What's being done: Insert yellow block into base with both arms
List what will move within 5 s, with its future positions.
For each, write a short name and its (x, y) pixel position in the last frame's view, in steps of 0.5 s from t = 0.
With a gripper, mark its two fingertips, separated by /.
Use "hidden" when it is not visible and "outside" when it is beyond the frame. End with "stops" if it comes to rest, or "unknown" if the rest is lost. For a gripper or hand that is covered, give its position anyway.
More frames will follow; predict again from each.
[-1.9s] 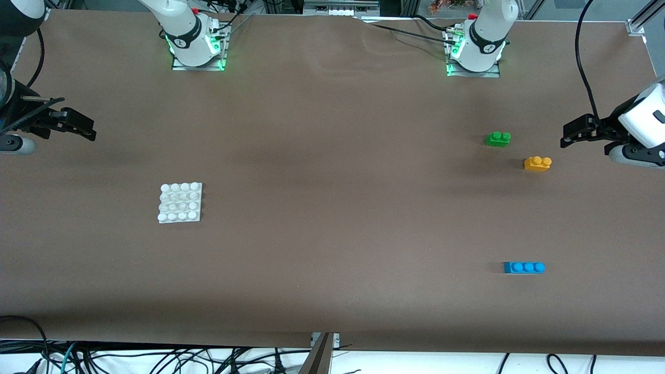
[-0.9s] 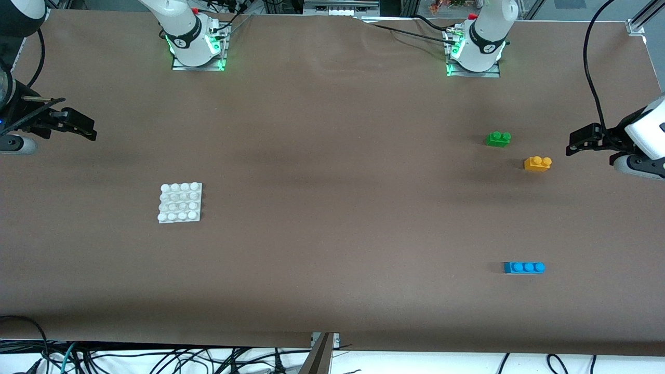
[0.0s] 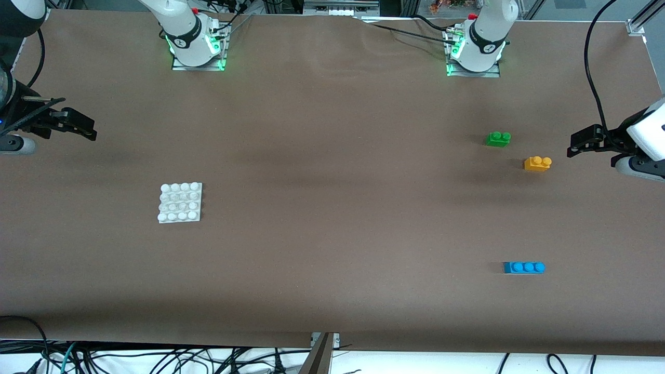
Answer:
robot's right gripper: (51, 135)/(93, 137) (52, 134)/(93, 136) (52, 134)/(93, 136) (52, 134)/(93, 136) (55, 136)/(96, 138) (96, 177)/(131, 179) (125, 200)/(155, 202) (140, 203)/(168, 205) (149, 204)/(175, 205) stops

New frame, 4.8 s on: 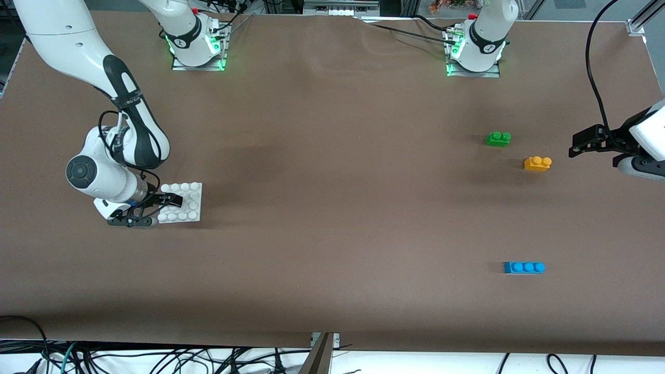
white studded base: (181, 203) (181, 203) (181, 203) (181, 203) (181, 203) (181, 203) (184, 204) (188, 206) (197, 206) (208, 207) (217, 206)
robot's right gripper: (152, 204)/(178, 204) (152, 204)/(178, 204) (152, 203)/(178, 204) (153, 200)/(177, 201) (154, 199)/(177, 200) (159, 200)/(178, 201) (160, 201)/(177, 201) (167, 203)/(184, 203) (177, 204)/(194, 204) (188, 203)/(204, 204) (197, 202)/(213, 203)

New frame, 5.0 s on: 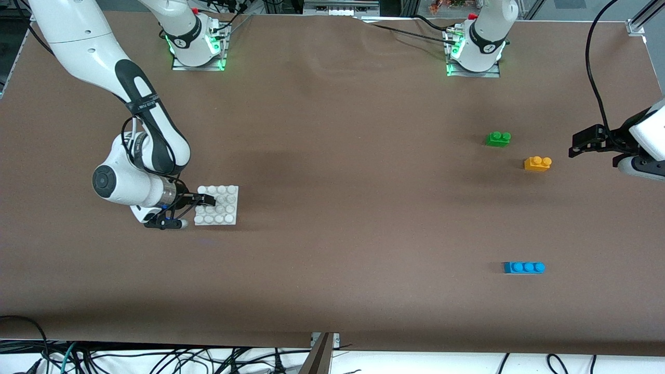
white studded base: (216, 206) (225, 207) (235, 208) (250, 208) (261, 207) (271, 205) (281, 204) (291, 202) (303, 202) (313, 201) (323, 200)
robot's right gripper: (196, 203)/(212, 203) (206, 203)/(222, 204) (215, 205)/(231, 206) (229, 205)/(245, 205) (240, 203)/(256, 204) (253, 203)/(268, 203) (263, 202)/(278, 202) (270, 200)/(285, 200) (283, 198)/(297, 198) (293, 197)/(307, 197) (301, 196)/(316, 196)

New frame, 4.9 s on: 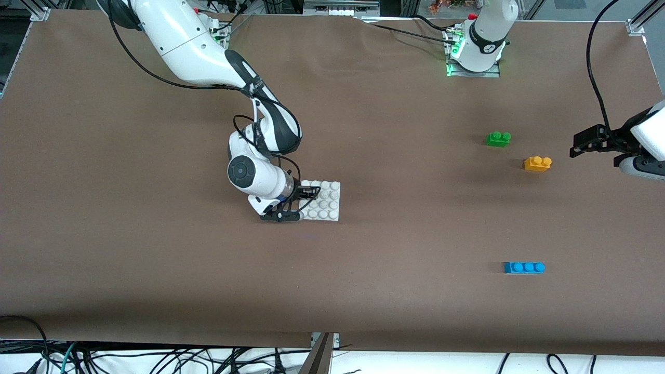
white studded base: (320, 201) (331, 198) (343, 196) (349, 196) stops
robot's left gripper: (572, 153)/(613, 161) (572, 153)/(613, 161) (572, 153)/(613, 161) (574, 153)/(614, 161) (573, 153)/(614, 160) (573, 152)/(613, 160) (569, 155)/(609, 163) (565, 165)/(602, 172) (555, 158)/(588, 166) (548, 160)/(579, 169) (538, 158)/(566, 165)
robot's right gripper: (299, 197)/(314, 197) (311, 195)/(325, 195) (322, 194)/(337, 193) (330, 194)/(344, 193) (329, 195)/(348, 193) (325, 198)/(350, 196) (319, 197)/(344, 196) (286, 205)/(313, 204) (213, 213)/(242, 210) (159, 215)/(191, 213) (125, 168)/(162, 167)

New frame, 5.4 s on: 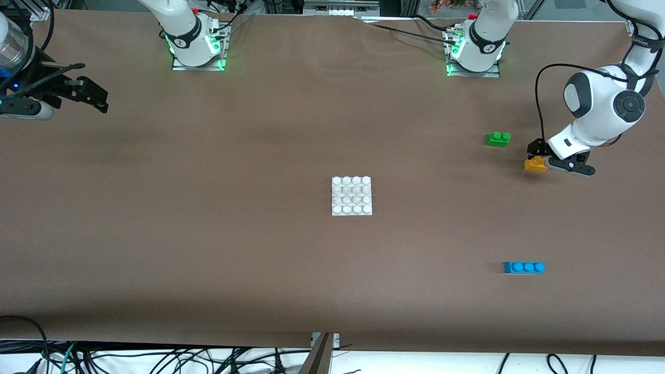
yellow block: (537, 163) (537, 163) (536, 163) (536, 164) (496, 164) (456, 163) (416, 169) (381, 188) (372, 190) hidden hidden
robot's left gripper: (531, 157)/(556, 164) (529, 157)/(553, 164) (531, 158)/(549, 163) (534, 159)/(552, 163) (541, 148)/(561, 154) (478, 152)/(499, 157) (406, 168)/(427, 173) (373, 181)/(393, 185) (360, 186)/(379, 190) (347, 184)/(365, 189) (343, 183)/(360, 187)
robot's right gripper: (62, 106)/(105, 110) (65, 117)/(106, 121) (69, 121)/(108, 124) stops

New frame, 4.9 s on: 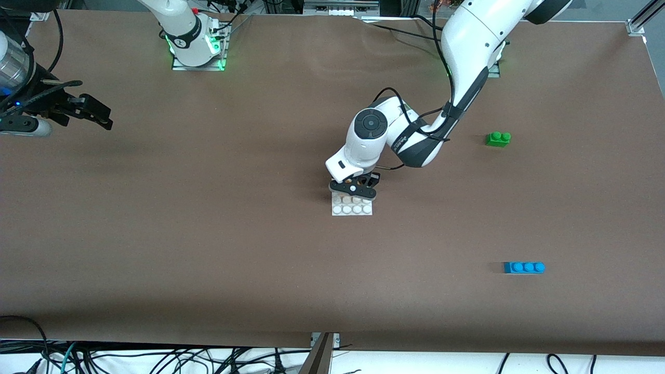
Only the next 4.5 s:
robot's left gripper: (342, 182)/(359, 186) (345, 185)/(362, 190) (345, 184)/(363, 188) (345, 180)/(363, 185) (345, 180)/(362, 185) (341, 180)/(368, 186) (380, 185)/(413, 185) (459, 182)/(499, 184) (538, 154)/(579, 158) (534, 144)/(574, 146)

